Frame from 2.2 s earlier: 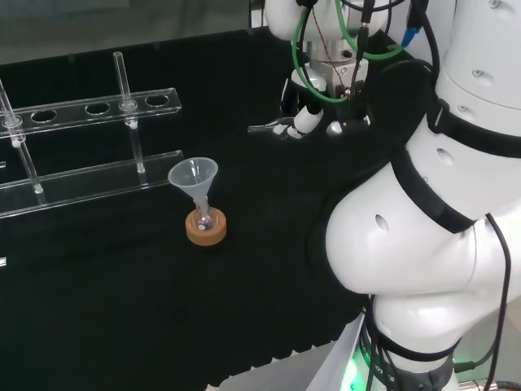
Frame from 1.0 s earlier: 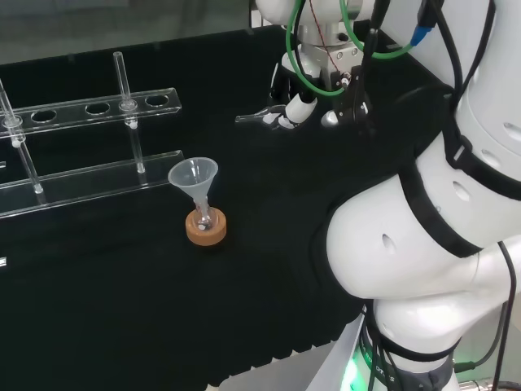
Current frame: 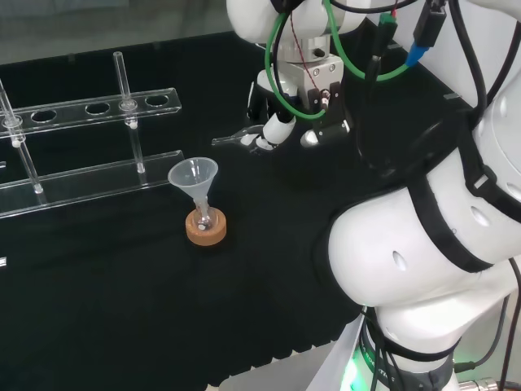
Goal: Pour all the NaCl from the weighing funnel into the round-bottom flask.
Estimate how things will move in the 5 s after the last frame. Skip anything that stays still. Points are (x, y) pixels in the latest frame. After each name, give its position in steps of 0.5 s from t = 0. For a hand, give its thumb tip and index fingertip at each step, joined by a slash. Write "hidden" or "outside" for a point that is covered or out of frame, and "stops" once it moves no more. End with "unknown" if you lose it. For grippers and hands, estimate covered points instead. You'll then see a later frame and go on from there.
clear glass weighing funnel: (245, 138) (235, 147) (233, 146) (232, 143) (227, 143) (224, 143) (224, 144) (225, 140) (224, 138) (227, 138) (222, 135)
robot hand: (263, 144)/(254, 121) (253, 151)/(242, 127) (251, 148)/(238, 124) (251, 144)/(236, 122) (246, 143)/(229, 121) (242, 142)/(224, 121) (242, 141)/(222, 122) (244, 137)/(222, 120) (243, 132)/(220, 116) (246, 132)/(223, 118) (241, 129)/(218, 115)

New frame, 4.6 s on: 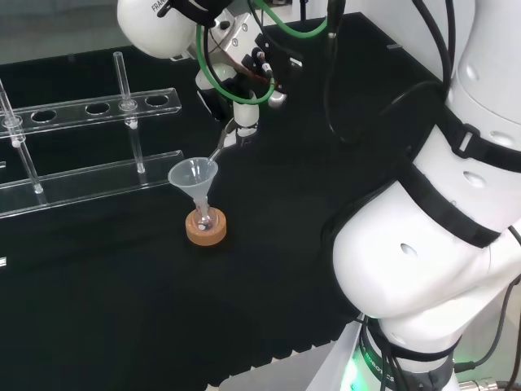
clear glass weighing funnel: (227, 137) (221, 134) (218, 134) (213, 134) (208, 134) (210, 132) (211, 130) (211, 127) (210, 124) (207, 122) (206, 121)
robot hand: (246, 132)/(222, 117) (240, 128)/(217, 115) (237, 127)/(212, 116) (232, 125)/(205, 116) (227, 123)/(200, 115) (228, 121)/(201, 113) (229, 118)/(201, 111) (229, 115)/(200, 109) (227, 112)/(198, 107) (224, 110)/(196, 106) (222, 107)/(195, 104)

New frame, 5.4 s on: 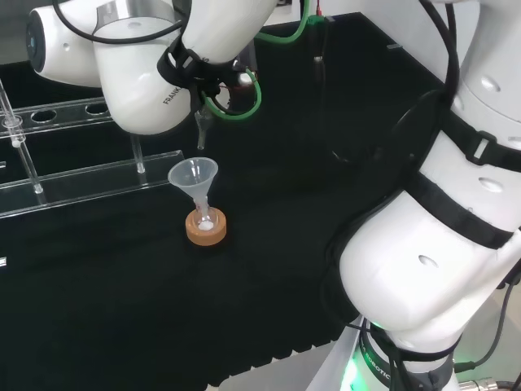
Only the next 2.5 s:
clear glass weighing funnel: (204, 121) (201, 130) (198, 149) (195, 147) (201, 123) (207, 100)
robot hand: (220, 107)/(192, 104) (217, 114)/(190, 113) (212, 132)/(186, 133) (208, 129)/(182, 130) (218, 113)/(194, 106) (228, 97)/(206, 82)

